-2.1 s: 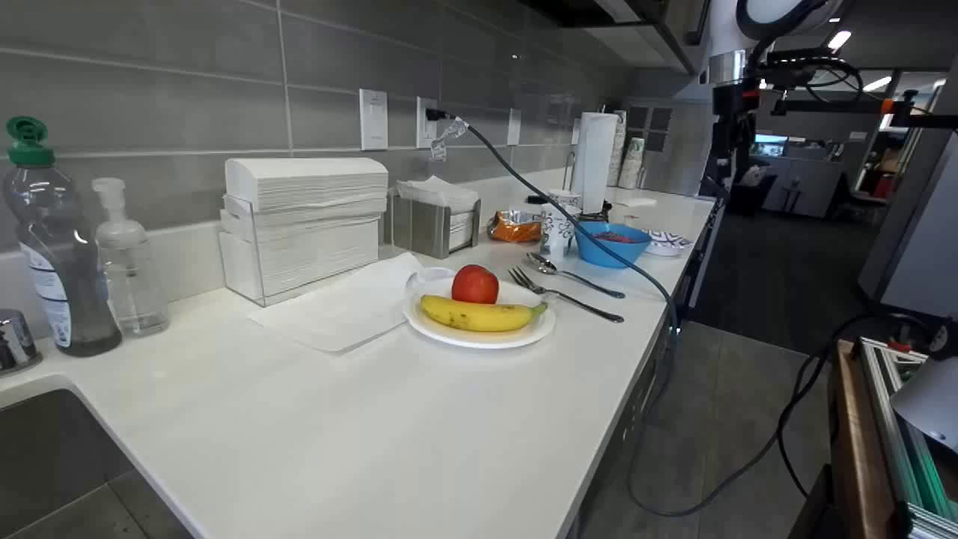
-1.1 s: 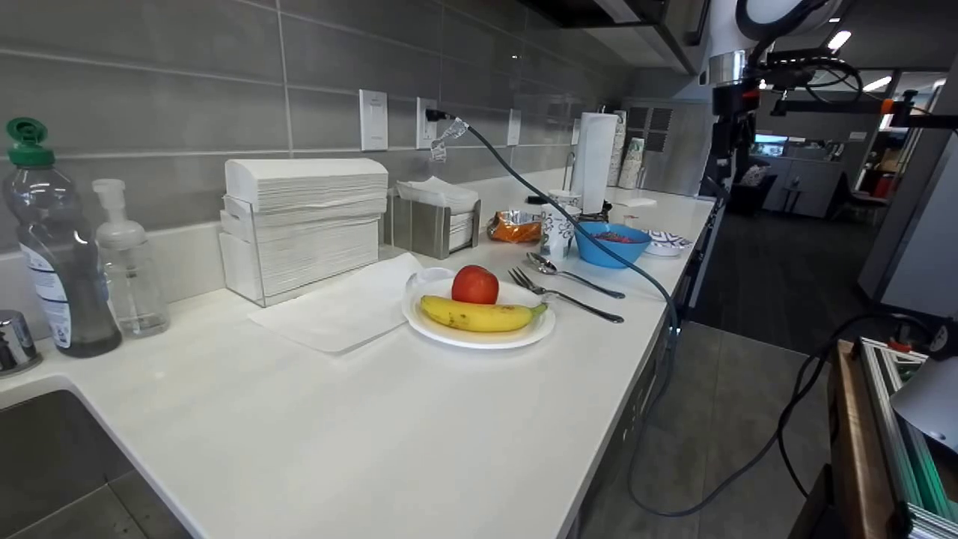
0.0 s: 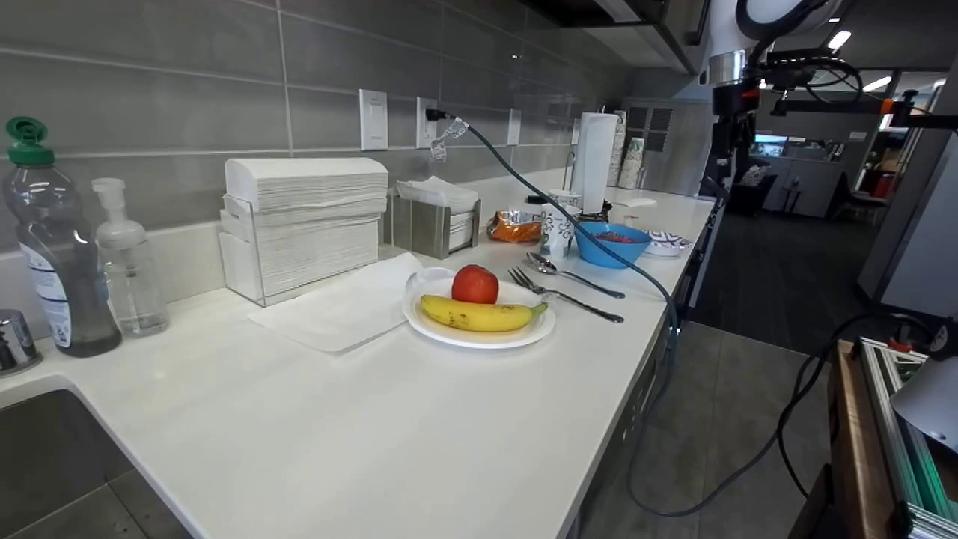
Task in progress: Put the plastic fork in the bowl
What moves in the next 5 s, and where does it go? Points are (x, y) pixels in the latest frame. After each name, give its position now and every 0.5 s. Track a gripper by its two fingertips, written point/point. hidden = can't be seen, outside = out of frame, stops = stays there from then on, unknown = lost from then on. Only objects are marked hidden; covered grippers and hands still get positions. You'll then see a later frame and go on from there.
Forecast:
gripper: (741, 167)/(726, 177) (729, 165)/(706, 173) (674, 161)/(641, 160) (638, 159)/(604, 153) (611, 169)/(579, 162) (609, 169)/(577, 162) (602, 177)/(572, 168) (596, 191)/(567, 182) (585, 204)/(557, 195) (581, 212)/(553, 205) (581, 215)/(557, 209)

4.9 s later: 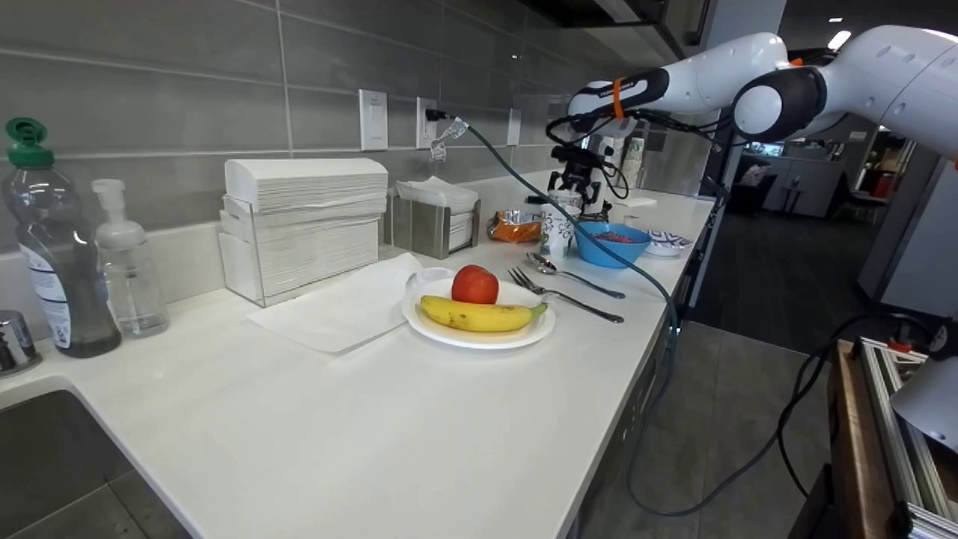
gripper: (582, 215)/(557, 209) (575, 218)/(554, 211) (572, 223)/(553, 217) (571, 222)/(552, 217) stops

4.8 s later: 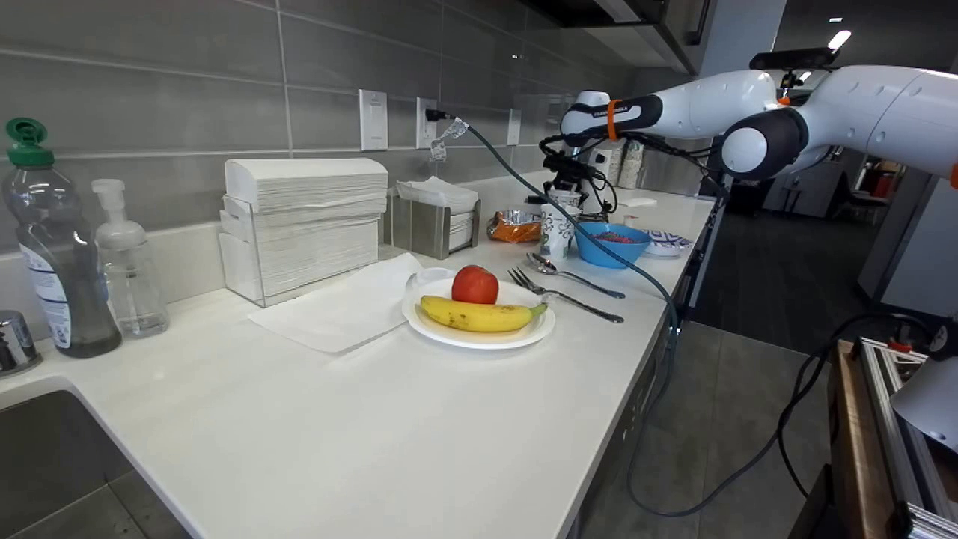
clear plastic fork: (561, 210) (561, 210) (561, 210) (561, 210) (558, 210) (558, 210) (556, 205) (553, 198) (548, 183) (543, 166) (542, 167)
gripper: (564, 220)/(554, 217) (564, 220)/(547, 214) (561, 220)/(548, 216) (561, 222)/(550, 219) (556, 220)/(554, 219) (555, 219)/(555, 219) (555, 213)/(554, 213) (556, 199)/(556, 198) (553, 178)/(553, 178) (547, 159)/(547, 159) (544, 159)/(544, 159)

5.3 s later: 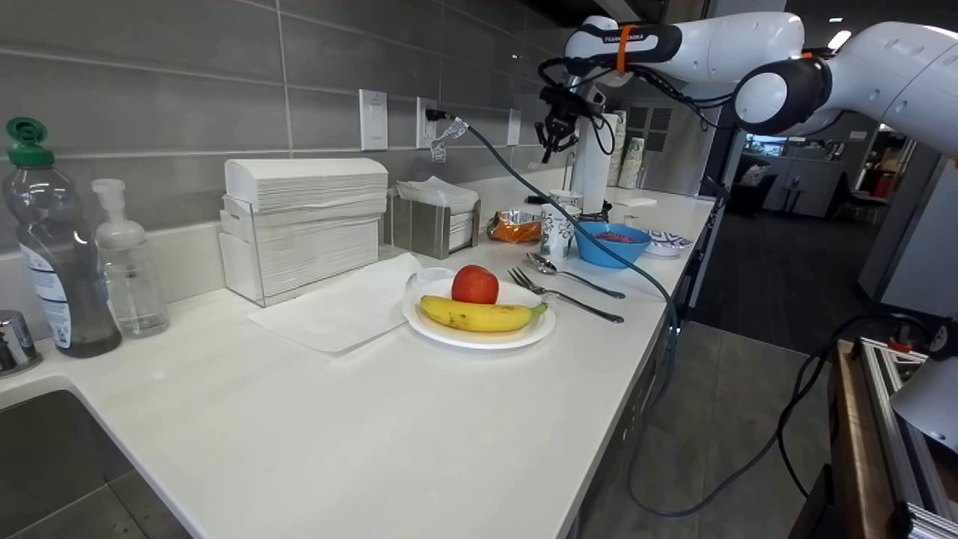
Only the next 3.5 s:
clear plastic fork: (542, 168) (544, 170) (554, 184) (567, 192) (581, 195) (592, 195) (600, 204) (599, 225)
gripper: (547, 163)/(546, 163) (547, 165)/(547, 165) (558, 180)/(558, 180) (570, 186)/(569, 186) (584, 188)/(584, 189) (595, 187)/(594, 187) (607, 184)/(607, 184) (610, 182)/(600, 186)

